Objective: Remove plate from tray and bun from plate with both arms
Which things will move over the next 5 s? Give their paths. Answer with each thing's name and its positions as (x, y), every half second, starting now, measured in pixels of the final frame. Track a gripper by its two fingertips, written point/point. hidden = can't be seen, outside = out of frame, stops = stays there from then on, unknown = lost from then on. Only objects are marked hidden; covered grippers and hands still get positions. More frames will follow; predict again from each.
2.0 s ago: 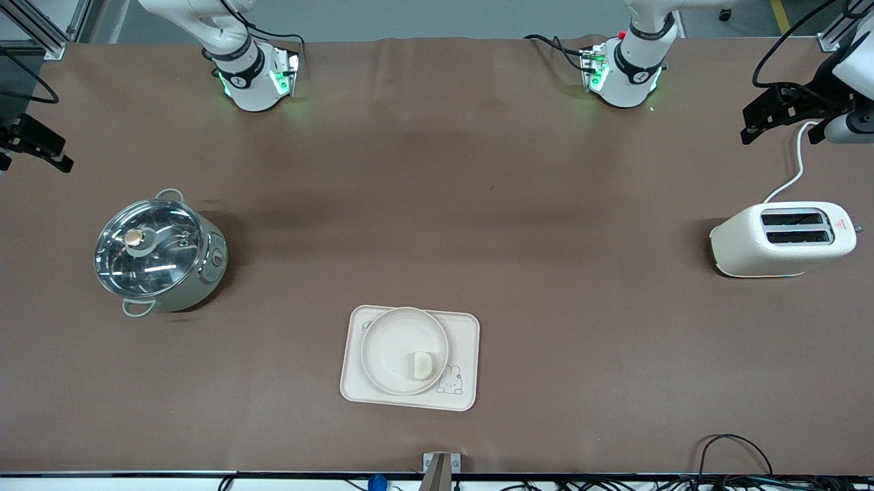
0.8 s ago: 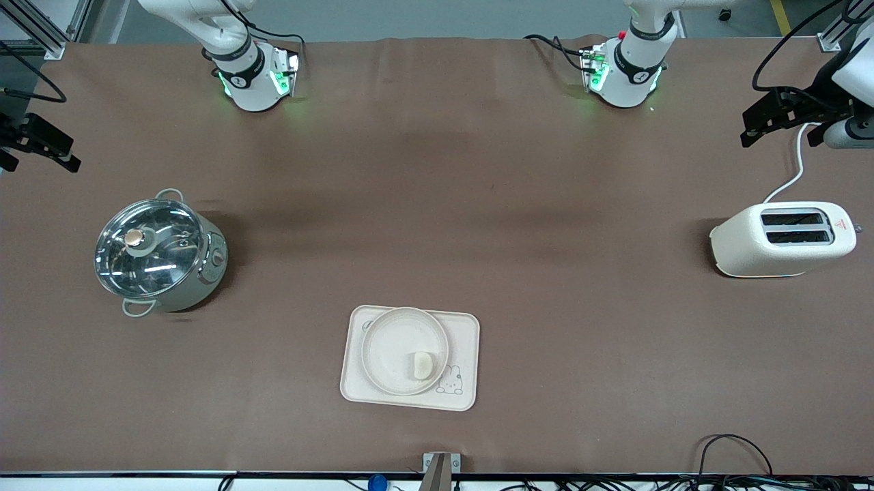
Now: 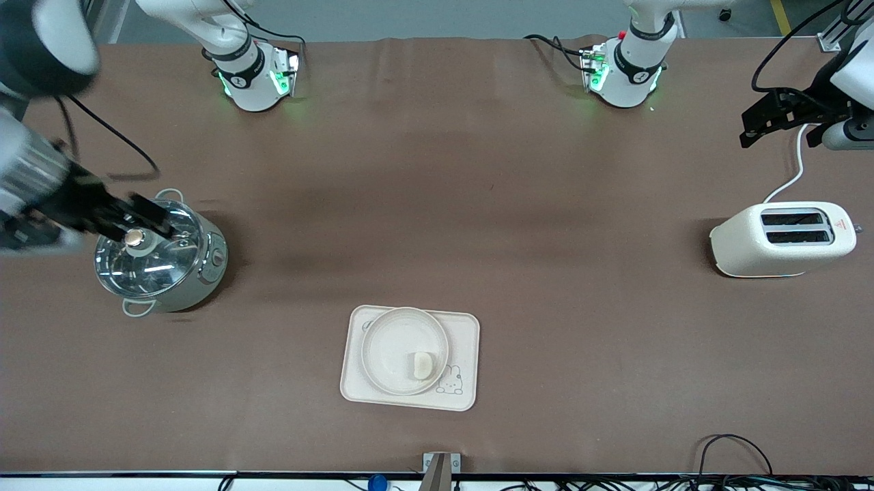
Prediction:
round cream plate: (404, 351) (404, 351) (404, 351) (407, 351) (421, 343) (438, 298) (428, 255) stops
small white bun: (422, 364) (422, 364) (422, 364) (424, 365) (439, 358) (457, 313) (446, 268) (442, 265) (441, 265) hidden hidden
robot's left gripper: (743, 144)/(805, 143) (742, 144)/(804, 143) (743, 145)/(804, 144) (743, 146)/(804, 145) (744, 147)/(805, 145) (742, 152)/(802, 150) (725, 173)/(783, 173) (643, 220)/(693, 213) (550, 250)/(592, 235) (471, 254)/(506, 237) (438, 258)/(466, 247)
robot's right gripper: (130, 241)/(175, 238) (282, 316)/(317, 319) (342, 337)/(369, 343) (360, 347)/(368, 349) (383, 347)/(384, 347) (398, 298)/(400, 298) (390, 252)/(391, 252) (377, 253)/(390, 253) (361, 263)/(394, 261) (209, 264)/(250, 262) (57, 205)/(108, 206)

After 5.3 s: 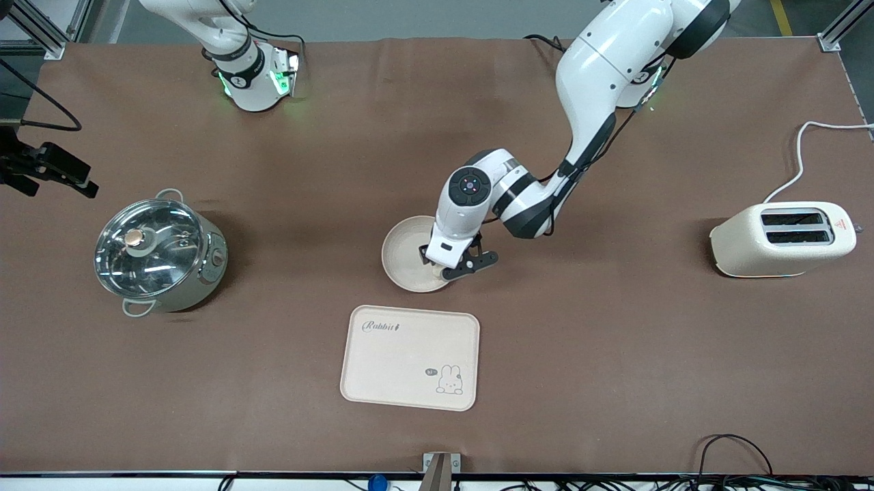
robot's left gripper: (431, 262)/(457, 252) (428, 267)/(451, 259) (433, 267)/(444, 263) (452, 273)/(464, 268) (571, 289)/(582, 281) (591, 286)/(600, 277) (600, 295)/(619, 276) (606, 314)/(635, 285) (661, 299)/(707, 281) (722, 223)/(784, 216) (730, 146)/(795, 145)

